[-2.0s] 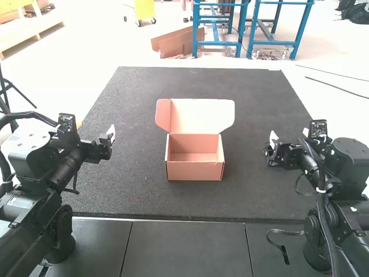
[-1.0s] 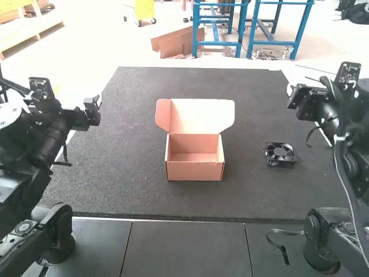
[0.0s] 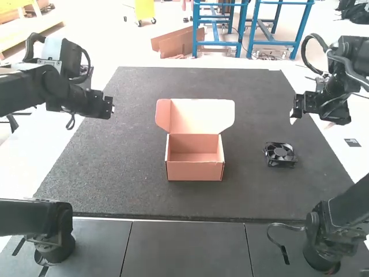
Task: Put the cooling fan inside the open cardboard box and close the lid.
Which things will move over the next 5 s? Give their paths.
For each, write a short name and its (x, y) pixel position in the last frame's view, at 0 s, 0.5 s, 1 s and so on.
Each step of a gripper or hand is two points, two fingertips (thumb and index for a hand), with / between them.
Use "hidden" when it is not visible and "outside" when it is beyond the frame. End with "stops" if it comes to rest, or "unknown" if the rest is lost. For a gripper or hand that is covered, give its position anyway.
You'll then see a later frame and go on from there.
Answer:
black cooling fan: (280, 155) (280, 155) (280, 155) (280, 155) (281, 155) (283, 148) (268, 136) (236, 130) (203, 124) (187, 127) (190, 140)
robot's left gripper: (81, 106)/(112, 107) (82, 88)/(114, 89) (86, 93)/(117, 94) (86, 95)/(117, 96) (86, 96)/(117, 98) (86, 98)/(116, 99) (86, 109)/(116, 111) stops
robot's right gripper: (294, 122)/(323, 126) (291, 135)/(319, 138) (290, 144)/(317, 147) (291, 148)/(317, 150) (289, 154)/(315, 156) (296, 157)/(296, 157) (297, 111)/(297, 111) (237, 108)/(237, 108) (204, 116)/(204, 116) (204, 132)/(204, 132) (209, 141)/(209, 141)

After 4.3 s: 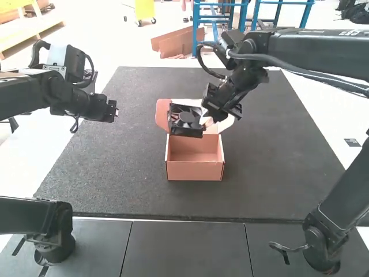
black cooling fan: (186, 121) (189, 134) (191, 148) (193, 161) stops
robot's left gripper: (86, 110)/(117, 111) (86, 111)/(116, 111) (86, 112)/(116, 112) (87, 109)/(117, 109) (116, 109)/(143, 111) (118, 108)/(145, 110) (124, 103)/(150, 105) (137, 103)/(163, 104) stops
robot's right gripper: (203, 125)/(203, 125) (209, 137)/(209, 137) (209, 144)/(209, 144) (199, 146)/(214, 151) (202, 108)/(223, 120) (233, 89)/(255, 93) (228, 85)/(247, 91) (227, 91)/(240, 96) (227, 99)/(234, 102) (229, 100)/(232, 101) (229, 101)/(229, 101)

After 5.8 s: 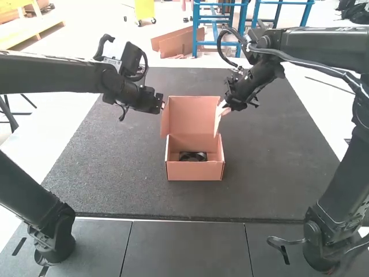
cardboard box with hinged lid: (194, 138) (195, 140) (195, 143) (195, 147) (195, 150) (195, 150) (195, 150) (195, 150) (195, 152) (195, 157) (195, 157)
first passerby's left hand: outside outside outside outside (42, 25)/(40, 30) (95, 28)/(93, 33) (160, 27)/(158, 31) (199, 29)/(196, 33) (218, 23)/(216, 25) outside (318, 28)/(312, 29)
first passerby's right hand: outside outside outside outside outside (97, 8)/(101, 9) outside (223, 12)/(227, 14) (283, 30)/(287, 33) (317, 33)/(321, 35) outside
robot's left gripper: (137, 102)/(164, 104) (146, 107)/(171, 109) (146, 123)/(171, 126) (142, 130)/(167, 134) (127, 126)/(154, 131) (124, 88)/(152, 90) (149, 89)/(176, 94) (153, 98)/(180, 105) (158, 112)/(183, 120) (157, 136)/(181, 146) (157, 139)/(181, 150)
robot's right gripper: (220, 113)/(220, 113) (224, 124)/(224, 124) (226, 131)/(226, 131) (225, 145)/(225, 145) (214, 138)/(237, 140) (236, 109)/(260, 111) (257, 117)/(284, 117) (257, 112)/(284, 113) (254, 111)/(281, 112) stops

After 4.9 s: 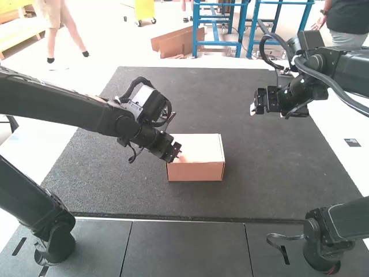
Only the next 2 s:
second passerby's hand: outside outside (123, 3)/(121, 7) (161, 11)/(159, 15) (205, 13)/(203, 17)
robot's left gripper: (157, 140)/(181, 151) (152, 58)/(182, 61) (118, 59)/(148, 61) (95, 90)/(126, 96) (96, 108)/(126, 115)
robot's right gripper: (253, 112)/(280, 113) (248, 103)/(274, 105) (250, 80)/(276, 80) (271, 98)/(301, 97) (281, 120)/(314, 116)

